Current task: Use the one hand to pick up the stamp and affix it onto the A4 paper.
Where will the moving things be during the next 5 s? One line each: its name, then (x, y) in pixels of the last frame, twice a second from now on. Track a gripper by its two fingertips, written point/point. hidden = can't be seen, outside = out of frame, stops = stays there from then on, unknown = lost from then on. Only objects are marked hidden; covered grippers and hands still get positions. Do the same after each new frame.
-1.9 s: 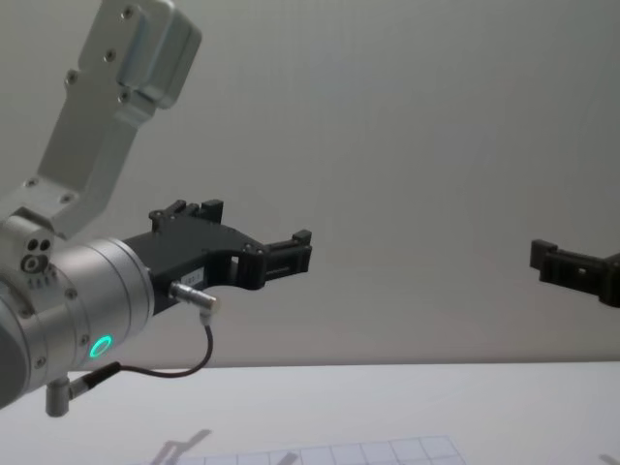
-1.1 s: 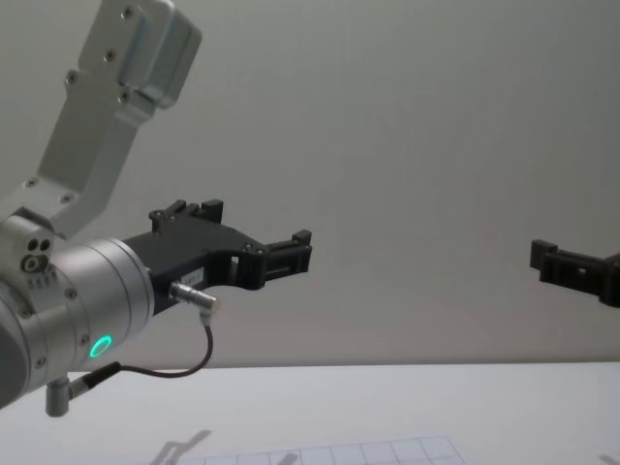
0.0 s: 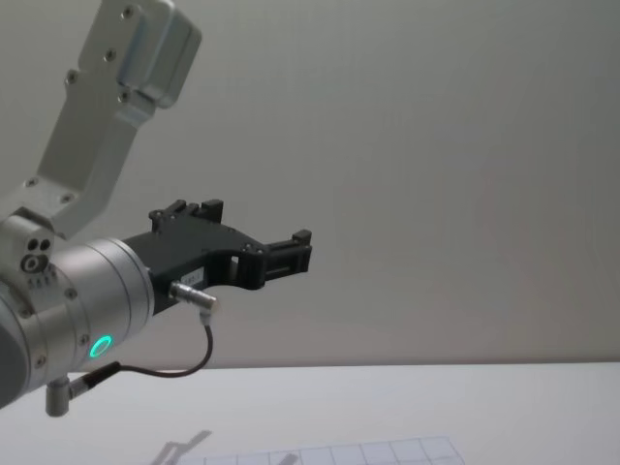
wooden stamp: hidden hidden hidden hidden hidden hidden (618, 406) (562, 397) (475, 412) hidden hidden

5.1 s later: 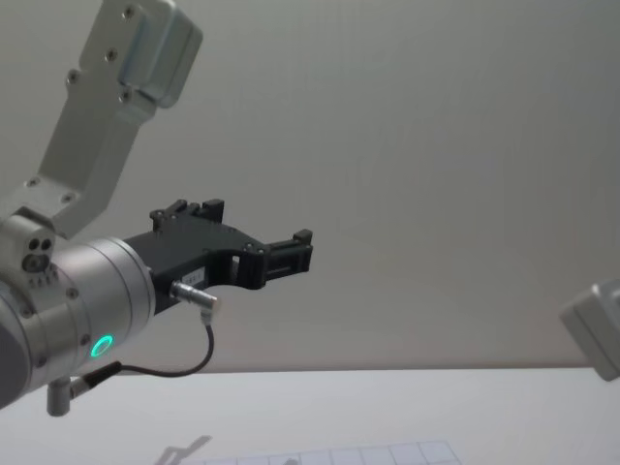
wooden stamp: hidden (418, 399) (514, 297) hidden hidden hidden hidden hidden hidden hidden hidden
right gripper: outside (403, 392)/(430, 380) (501, 287)/(524, 274) outside outside outside outside outside outside outside outside

